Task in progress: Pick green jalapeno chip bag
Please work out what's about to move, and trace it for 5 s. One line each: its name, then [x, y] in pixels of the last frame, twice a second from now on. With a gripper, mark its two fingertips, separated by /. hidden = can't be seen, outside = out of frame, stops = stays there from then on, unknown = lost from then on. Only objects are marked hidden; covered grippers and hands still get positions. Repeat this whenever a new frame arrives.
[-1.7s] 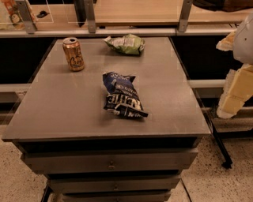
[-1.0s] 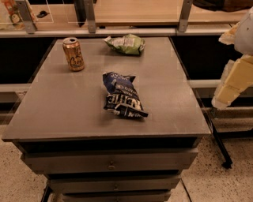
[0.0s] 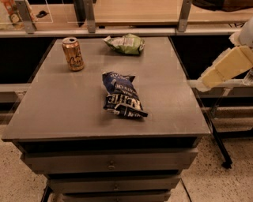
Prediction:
robot gripper with yellow fingers: [200, 87]/[201, 80] [187, 84]/[190, 79] [181, 75]/[184, 71] [180, 71]/[184, 67] [171, 60]/[175, 56] [158, 47]/[162, 43] [147, 41]/[151, 38] [138, 37]/[141, 34] [132, 31]/[135, 29] [129, 28]/[132, 25] [125, 28]/[128, 26]

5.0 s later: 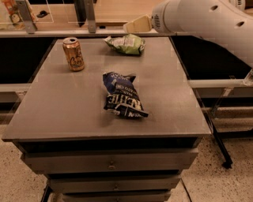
green jalapeno chip bag: [125, 45] [125, 45] [125, 45] [125, 45] [125, 45] [125, 45] [125, 45] [124, 45] [122, 46] [120, 45] [120, 40]
robot gripper with yellow fingers: [125, 28]/[128, 26] [121, 31]/[124, 29] [118, 35]/[121, 32] [115, 40]/[119, 36] [115, 42]/[119, 38] [116, 44]/[120, 38] [117, 46]/[122, 39] [115, 47]/[120, 40] [115, 47]/[120, 41] [116, 44]/[120, 39] [117, 39]/[120, 34]

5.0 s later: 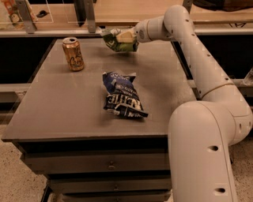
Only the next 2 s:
green jalapeno chip bag: [120, 40] [122, 30] [125, 21] [127, 16] [129, 17]
robot gripper with yellow fingers: [117, 39]/[120, 34] [119, 29]/[122, 25] [122, 20]/[125, 16] [124, 14]/[128, 10] [126, 15]/[130, 10]

